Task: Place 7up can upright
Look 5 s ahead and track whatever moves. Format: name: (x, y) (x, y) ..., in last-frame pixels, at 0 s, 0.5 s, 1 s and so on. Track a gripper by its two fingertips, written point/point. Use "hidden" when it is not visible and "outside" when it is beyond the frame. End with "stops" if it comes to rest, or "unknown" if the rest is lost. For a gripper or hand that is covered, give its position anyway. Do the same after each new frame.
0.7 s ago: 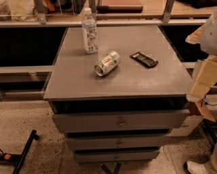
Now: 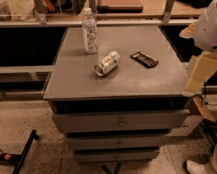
silver 7up can: (107, 64) (107, 64) (107, 64) (108, 64) (108, 64) (108, 64) (108, 64) (108, 64) (111, 63) (115, 61) (121, 54)
robot gripper with yellow fingers: (188, 94)/(181, 35) (169, 84)/(153, 31) (149, 75)/(126, 27) (132, 70)/(103, 29) (125, 73)/(95, 39) (122, 75)/(92, 45) (119, 76)/(94, 50) (115, 75)/(98, 58) (115, 71)/(103, 60) (119, 68)/(109, 56) (122, 62)/(116, 49)

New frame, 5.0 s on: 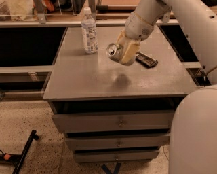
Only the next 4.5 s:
silver 7up can: (121, 54) (123, 46) (126, 38) (128, 43) (131, 46) (133, 49) (136, 55) (137, 60) (138, 65) (139, 68)
robot gripper with yellow fingers: (122, 62)/(116, 49) (122, 53)/(121, 40) (123, 44)/(125, 32) (124, 49)/(126, 36) (126, 51)/(128, 39) (129, 54)/(131, 43) (132, 60)/(133, 49) (135, 69)/(136, 51) (139, 77)/(138, 53) (142, 83)/(140, 54)

